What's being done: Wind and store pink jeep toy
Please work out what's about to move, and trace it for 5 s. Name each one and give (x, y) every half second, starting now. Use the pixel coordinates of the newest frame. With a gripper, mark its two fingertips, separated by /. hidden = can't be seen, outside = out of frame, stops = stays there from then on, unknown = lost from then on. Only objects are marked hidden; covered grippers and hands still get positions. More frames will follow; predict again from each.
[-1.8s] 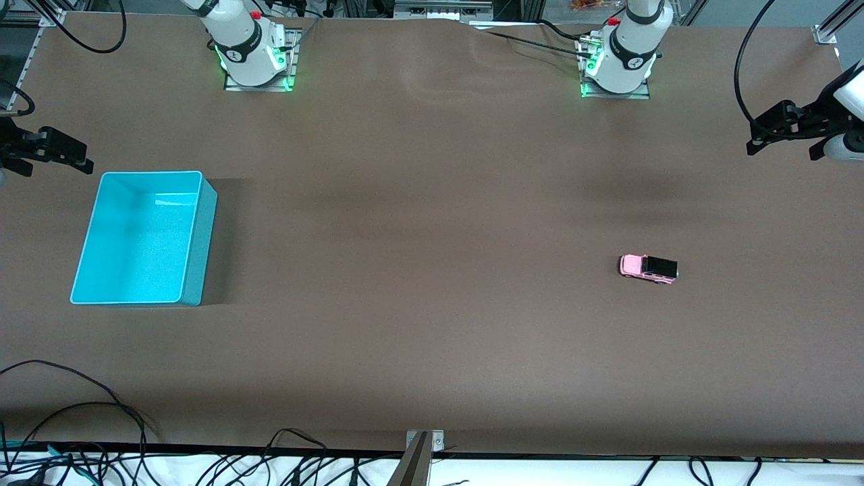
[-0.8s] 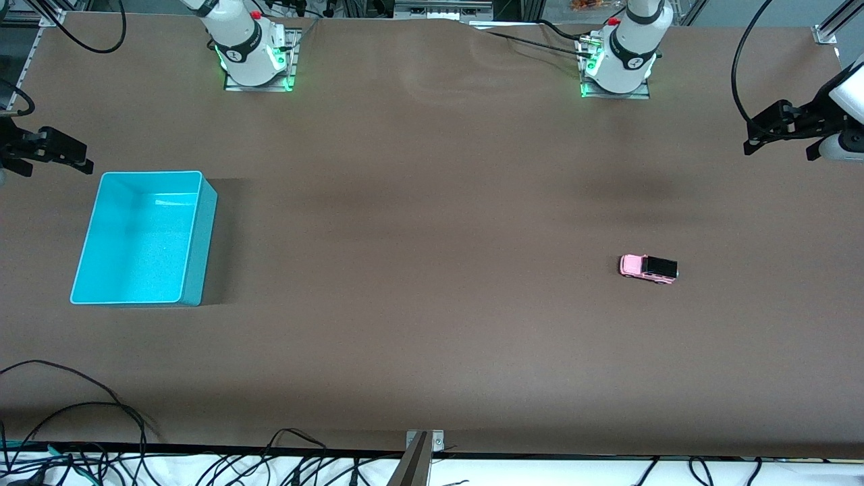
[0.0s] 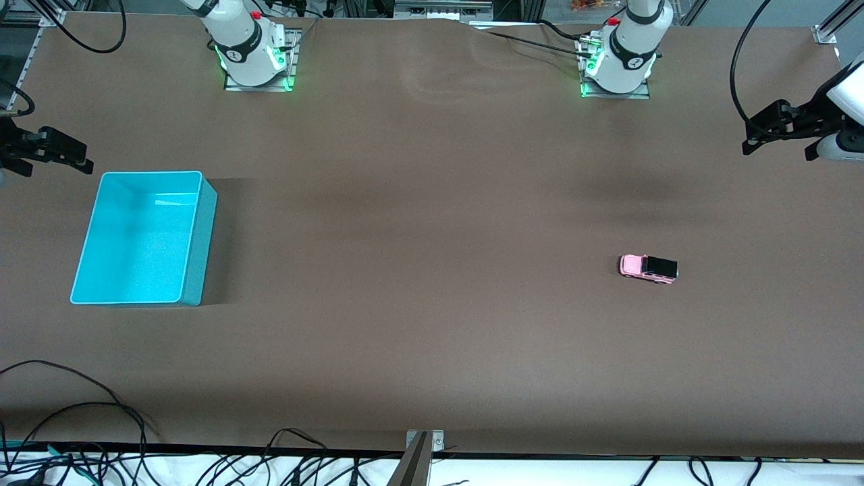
robot's left gripper: (746, 149)/(804, 154) (746, 148)/(804, 154) (740, 149)/(799, 155) (732, 154)/(789, 161) (714, 168)/(767, 175) (707, 172)/(755, 191) (699, 195)/(733, 228) (695, 227)/(711, 268) (676, 238)/(678, 276) (662, 248)/(661, 283) (655, 254)/(653, 287)

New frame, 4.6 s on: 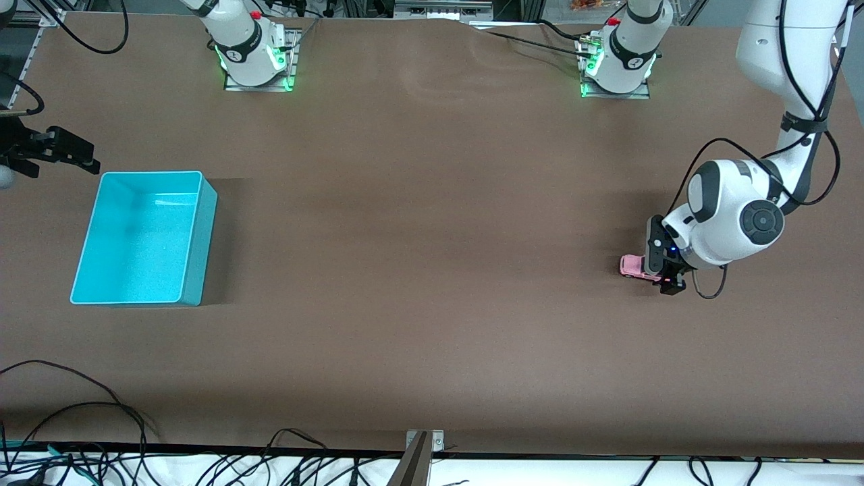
pink toy jeep: (648, 269) (648, 269) (650, 269) (653, 269) (675, 267) (715, 258) (731, 256) (738, 255) (718, 253) (663, 251) (572, 246)
robot's left gripper: (659, 249)/(657, 283) (654, 254)/(652, 287) (653, 260)/(652, 278) (656, 259)/(657, 278) (677, 257)/(680, 276) (718, 248)/(721, 267) (736, 247)/(738, 265) (746, 242)/(749, 264) (777, 233)/(782, 269) (798, 223)/(811, 263) (785, 216)/(809, 257)

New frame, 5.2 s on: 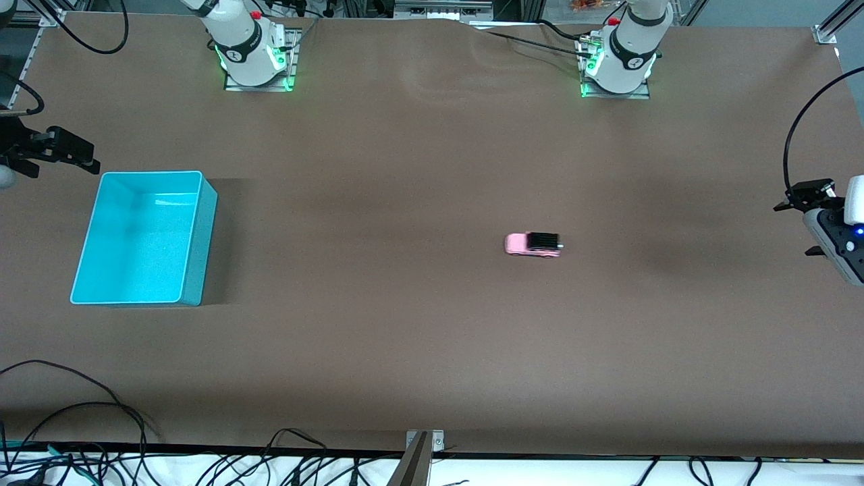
pink toy jeep: (533, 244) (414, 236) (298, 227) (238, 221) stops
robot's left gripper: (780, 208)/(809, 248) (758, 198)/(792, 236) (747, 188)/(791, 222) (741, 181)/(793, 200) (755, 165)/(810, 181) (746, 150)/(801, 164) (737, 153)/(791, 165) (727, 156)/(783, 160) (733, 158)/(789, 161) (734, 163)/(789, 166) (740, 169)/(797, 172)
robot's right gripper: (40, 173)/(95, 169) (40, 173)/(95, 169) (40, 173)/(95, 169) (39, 173)/(95, 169) (39, 173)/(95, 169) (39, 173)/(94, 170) (40, 177)/(95, 177) (49, 181)/(102, 180) (94, 211)/(143, 211) (152, 229)/(194, 230) (179, 223)/(216, 229)

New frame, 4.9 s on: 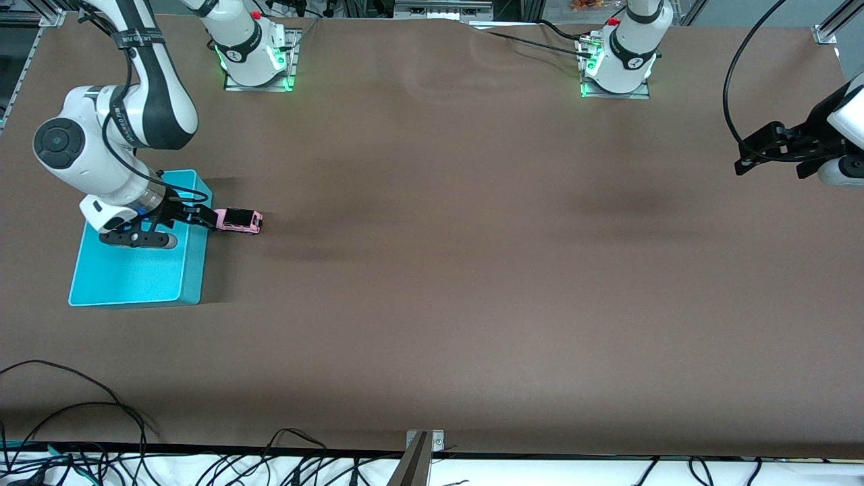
pink toy jeep: (236, 220) (236, 220) (236, 220) (236, 220) (236, 220) (236, 220) (235, 220) (229, 228) (204, 239) (180, 234) (147, 223)
robot's right gripper: (174, 226)/(213, 229) (198, 218)/(228, 236) (212, 219)/(225, 249) (226, 216)/(229, 248) (236, 211)/(233, 244) (240, 204)/(238, 236) (241, 208)/(240, 232) (237, 221)/(235, 238) (213, 233)/(215, 252) (180, 229)/(190, 246) (135, 216)/(154, 226)

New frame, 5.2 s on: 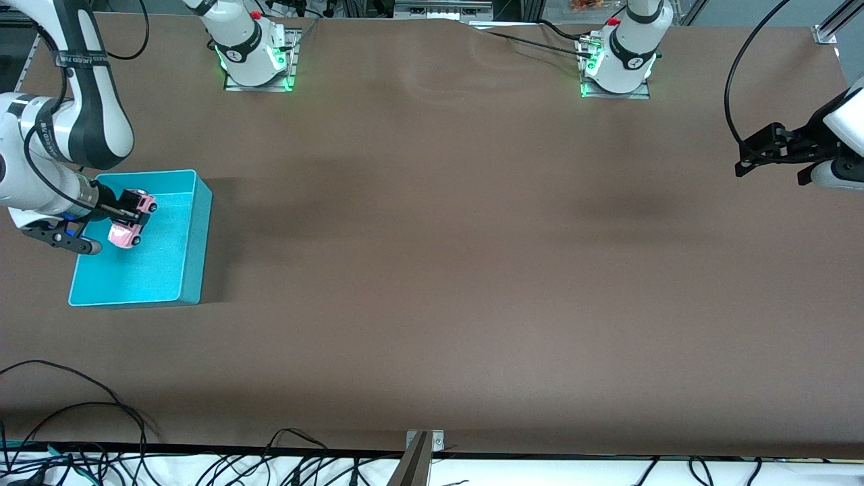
robot's left gripper: (740, 170)/(797, 178) (739, 171)/(796, 179) (735, 175)/(792, 183) (735, 175)/(791, 183) (734, 177)/(790, 184) (730, 176)/(786, 184) (725, 169)/(780, 177) (725, 157)/(780, 165) stops
robot's right gripper: (126, 213)/(147, 220) (136, 207)/(156, 212) (121, 212)/(140, 219) (131, 213)/(150, 220) (117, 208)/(150, 220) (96, 208)/(132, 221) (53, 185)/(95, 199) (34, 162)/(76, 177) (43, 143)/(92, 153) (73, 149)/(122, 157) (81, 147)/(130, 154)

